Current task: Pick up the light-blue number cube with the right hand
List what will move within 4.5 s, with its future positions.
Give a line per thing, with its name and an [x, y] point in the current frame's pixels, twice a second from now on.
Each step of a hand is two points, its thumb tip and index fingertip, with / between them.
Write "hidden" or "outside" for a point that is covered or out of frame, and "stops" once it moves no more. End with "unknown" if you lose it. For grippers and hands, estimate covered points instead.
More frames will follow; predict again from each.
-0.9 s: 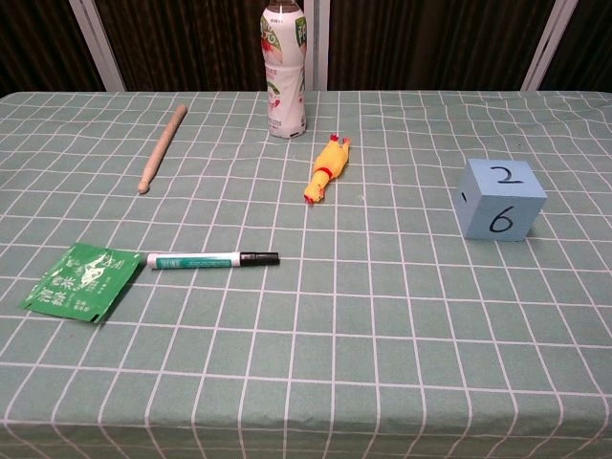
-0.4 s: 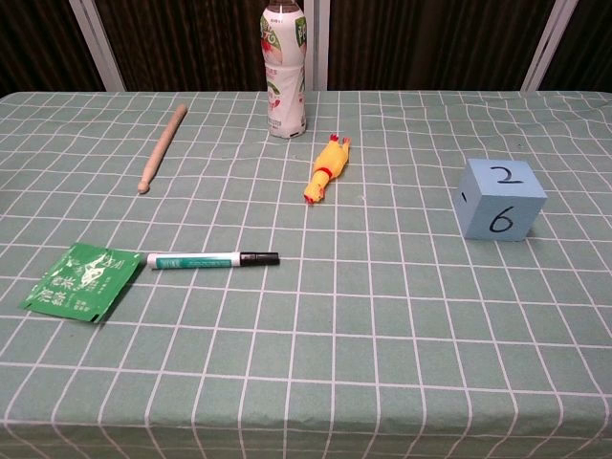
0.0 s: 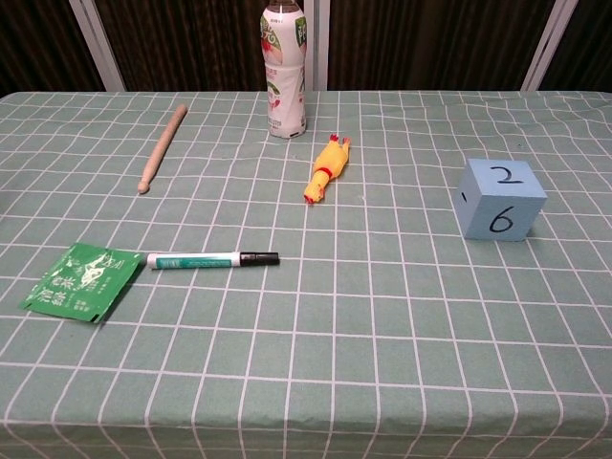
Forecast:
light-blue number cube: [498, 199] [498, 199] [498, 199] [494, 197] [467, 192] [448, 193] [431, 195] [421, 200] [431, 209] [430, 211]
right robot hand: outside outside [610, 212]/[580, 171] [607, 212]/[537, 172] [561, 192]/[486, 158] [518, 183]/[446, 158] [482, 182]/[413, 165] [461, 187]/[394, 178] [465, 188]/[401, 185] [490, 157]/[407, 139]

